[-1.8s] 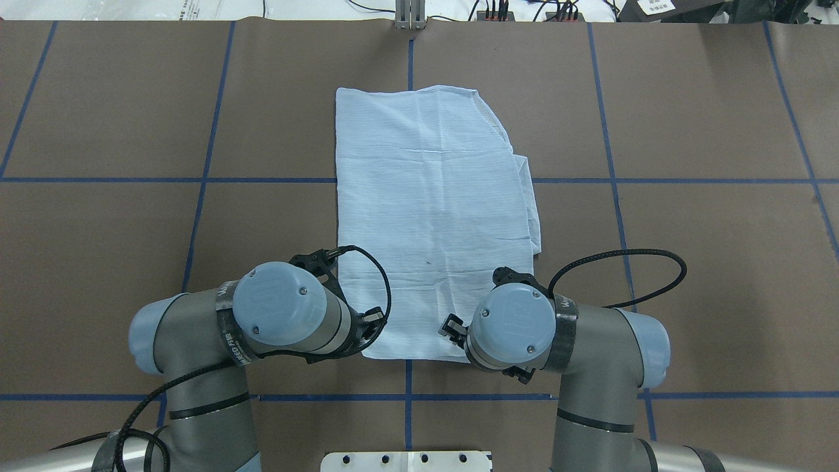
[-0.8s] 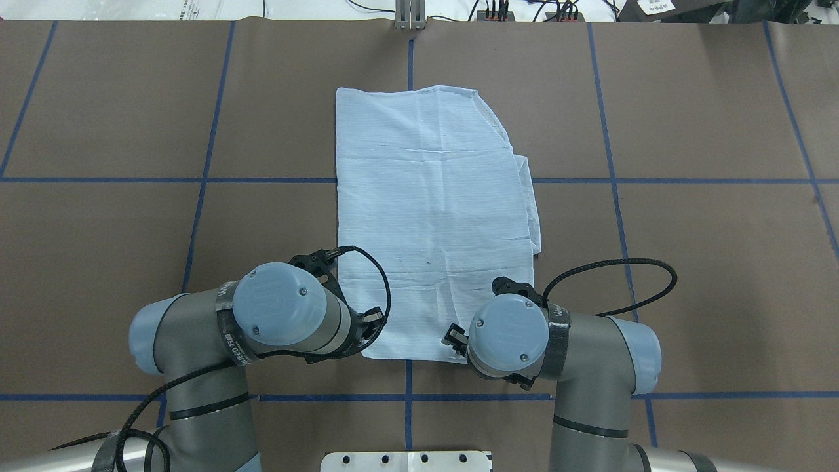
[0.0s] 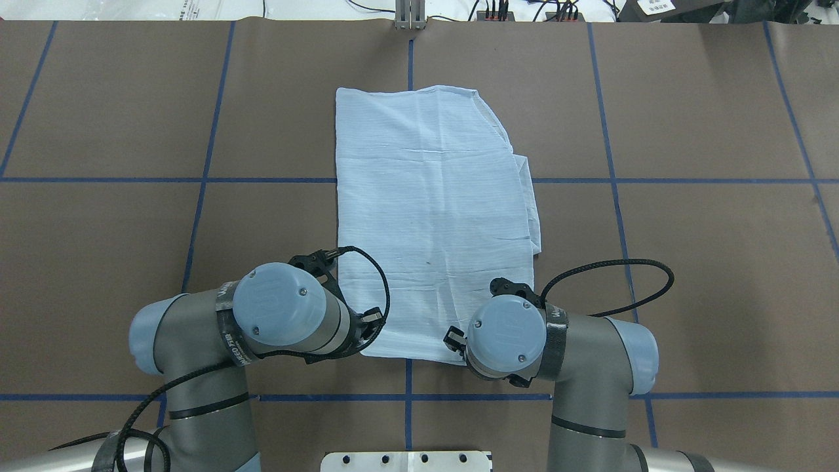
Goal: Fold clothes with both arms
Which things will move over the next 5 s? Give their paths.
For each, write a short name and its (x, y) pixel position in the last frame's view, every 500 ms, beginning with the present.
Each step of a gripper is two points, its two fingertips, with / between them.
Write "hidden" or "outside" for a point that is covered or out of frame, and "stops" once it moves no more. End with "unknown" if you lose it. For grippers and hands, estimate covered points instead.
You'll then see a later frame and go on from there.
light blue shirt: (433, 227) (433, 227) (433, 227) (432, 232) (428, 254) (426, 262) (423, 267) (421, 260) (419, 249) stops
robot's left gripper: (358, 342)/(358, 342) (357, 341)/(357, 341) (356, 338)/(357, 338) (347, 351)/(347, 351) (326, 420)/(326, 420) (316, 383)/(317, 383) (332, 263)/(332, 263) (335, 200)/(335, 200) (341, 178)/(341, 178) (343, 176)/(343, 176) (326, 169)/(348, 159)
robot's right gripper: (469, 355)/(499, 371) (476, 358)/(480, 360) (472, 352)/(472, 352) (469, 353)/(469, 353) (467, 414)/(468, 414) (466, 362)/(467, 362) (474, 266)/(474, 266) (463, 209)/(463, 209) (457, 182)/(457, 182) (451, 177)/(454, 178) (443, 166)/(477, 174)

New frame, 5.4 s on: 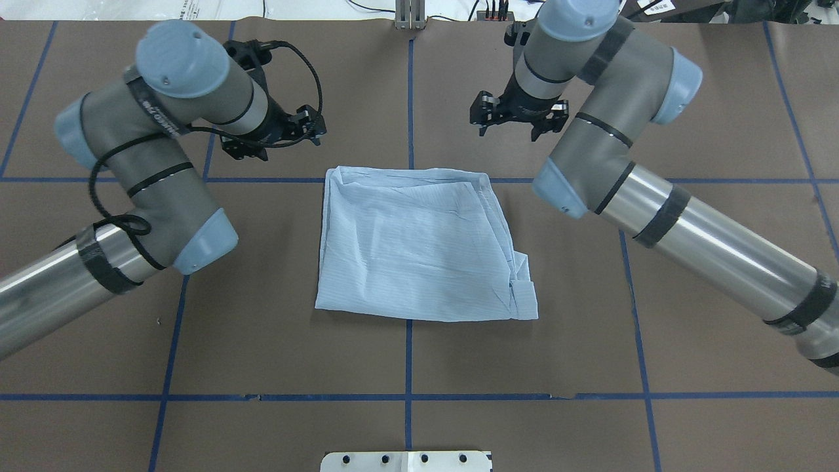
robot's left gripper: (268, 155)/(315, 142) (127, 145)/(181, 145) outside outside outside outside outside outside stops
robot's right gripper: (483, 133)/(531, 138) (654, 111)/(699, 102) (811, 133)/outside outside outside outside outside outside outside outside outside

